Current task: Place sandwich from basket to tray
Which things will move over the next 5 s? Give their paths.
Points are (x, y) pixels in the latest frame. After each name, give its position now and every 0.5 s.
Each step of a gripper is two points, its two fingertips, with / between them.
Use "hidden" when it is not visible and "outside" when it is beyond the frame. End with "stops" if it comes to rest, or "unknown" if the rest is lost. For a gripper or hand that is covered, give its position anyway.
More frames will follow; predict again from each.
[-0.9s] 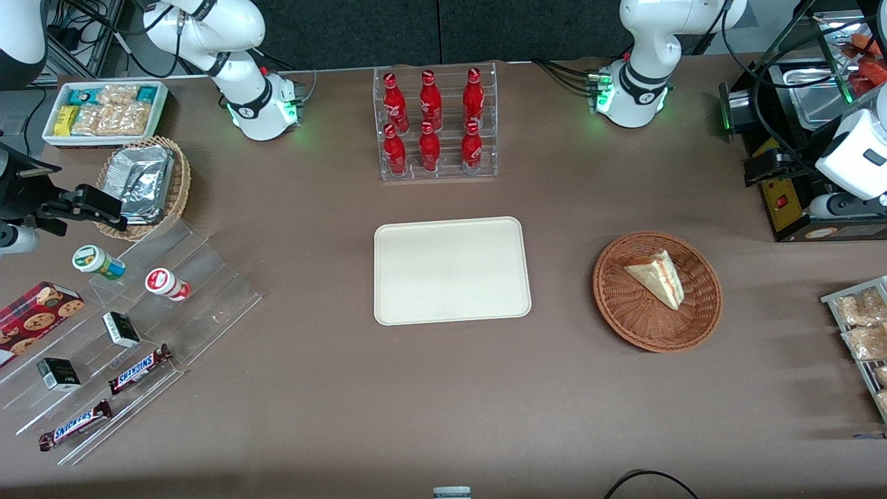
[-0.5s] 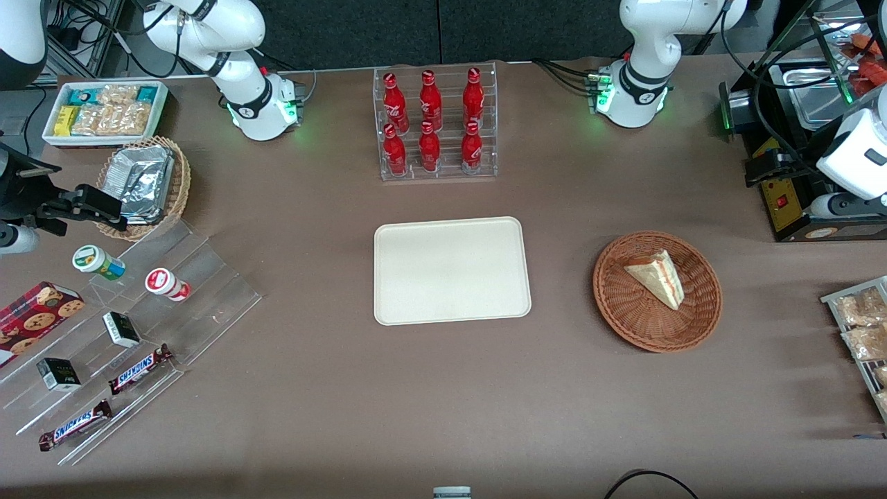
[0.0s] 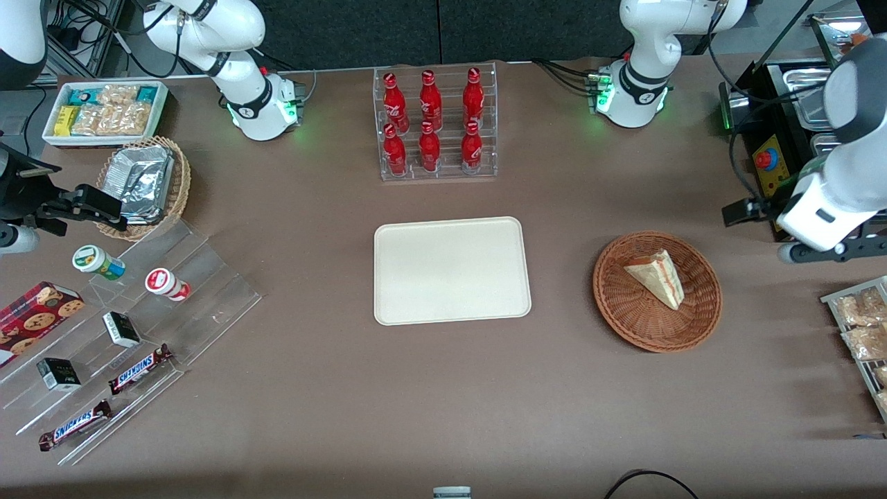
triangular sandwich: (658, 277) (658, 277) (658, 277) (658, 277) (658, 277) (658, 277) (658, 277) (653, 274) (618, 270) (540, 267) (477, 265)
gripper: (729, 222)/(781, 216) (697, 258)/(740, 243) (674, 274)/(709, 253) (656, 286)/(687, 262) (648, 283)/(678, 259) (643, 278)/(672, 255) (650, 271)/(664, 260) (664, 258)/(670, 254) (612, 248)/(618, 245) (526, 237)/(533, 235) (467, 242)/(473, 242)

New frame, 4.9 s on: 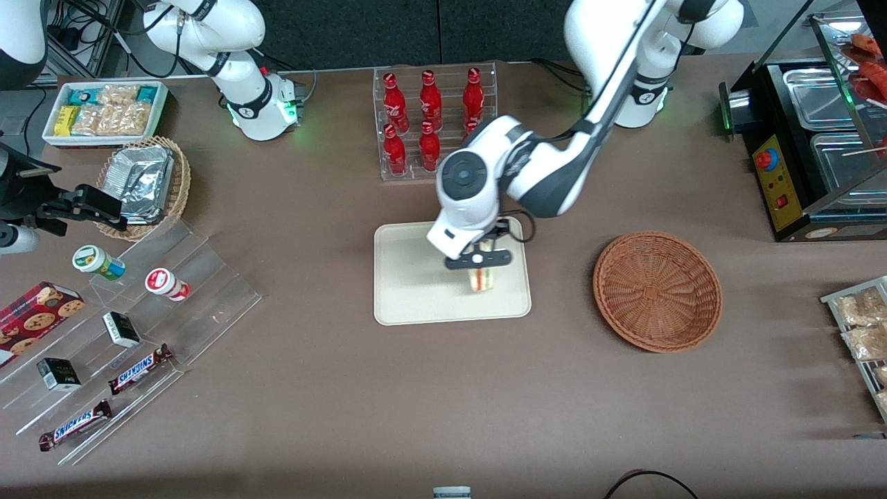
triangular sandwich: (480, 265) (467, 264) (454, 263) (446, 262) stops
gripper: (476, 242)/(482, 241) (454, 245)/(460, 244) (448, 244)/(454, 244) (441, 247)/(456, 246) (437, 254)/(477, 247) (510, 258)/(554, 240) (614, 230)/(665, 213) (712, 209)/(769, 198) (770, 190)/(828, 179) (783, 176)/(841, 168) (775, 160)/(835, 158)

